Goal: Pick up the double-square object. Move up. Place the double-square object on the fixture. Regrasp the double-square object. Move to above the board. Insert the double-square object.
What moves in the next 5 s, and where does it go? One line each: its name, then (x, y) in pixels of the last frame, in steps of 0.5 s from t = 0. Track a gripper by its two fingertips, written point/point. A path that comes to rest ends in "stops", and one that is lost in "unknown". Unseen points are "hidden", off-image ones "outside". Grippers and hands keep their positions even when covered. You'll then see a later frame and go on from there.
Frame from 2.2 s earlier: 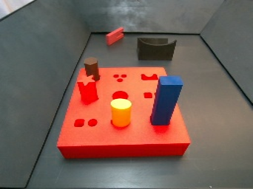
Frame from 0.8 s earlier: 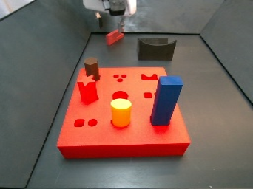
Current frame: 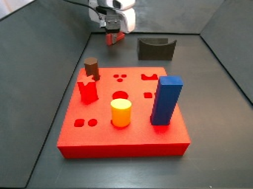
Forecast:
red double-square peg: (115, 36) (116, 36) (116, 34) (117, 26) (116, 13) (116, 6) hidden (127, 12) (140, 15) (156, 2) (158, 4)
gripper: (117, 44)/(108, 41) (117, 43)/(110, 41) (117, 41)/(111, 39) (118, 33)/(111, 31) (118, 23)/(110, 21) (117, 7)/(109, 5) (119, 4)/(110, 2) (133, 24)/(122, 23) (146, 26)/(135, 26) (164, 6)/(152, 7) (168, 5)/(155, 6)

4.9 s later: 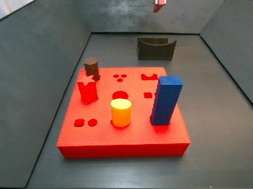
red double-square peg: (159, 3) (158, 9) (157, 21) (157, 37) stops
gripper: (168, 5)/(155, 6) (168, 6)/(155, 6) (165, 26)/(154, 25) (164, 41)/(153, 41) (169, 42)/(149, 41) (174, 29)/(149, 28) (178, 10)/(151, 9) (182, 2)/outside (181, 2)/outside (180, 2)/outside outside

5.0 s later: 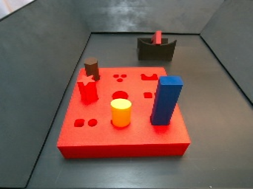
red double-square peg: (157, 39) (157, 39) (157, 39) (157, 39) (157, 39) (157, 39) (157, 39) (157, 33) (158, 20) (160, 6) hidden
gripper: outside outside outside (173, 6)/(146, 4) (168, 25)/(144, 23) (166, 39)/(144, 39) (167, 43)/(144, 42) (161, 37)/(151, 38) (166, 18)/(154, 19) outside outside

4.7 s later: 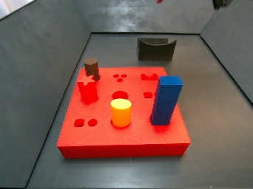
red double-square peg: (160, 0) hidden hidden hidden hidden hidden (151, 17) (151, 27) (149, 41) (147, 54) (147, 66)
gripper: outside outside outside outside outside outside outside (169, 18)/(145, 13) (160, 43)/(144, 35) (153, 59)/(144, 48) (147, 71)/(145, 60)

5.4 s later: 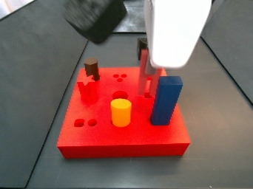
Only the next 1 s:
red double-square peg: (150, 72) (156, 74) (156, 79)
gripper: (152, 77)/(150, 66) (158, 77)/(156, 67) (158, 84)/(155, 74)

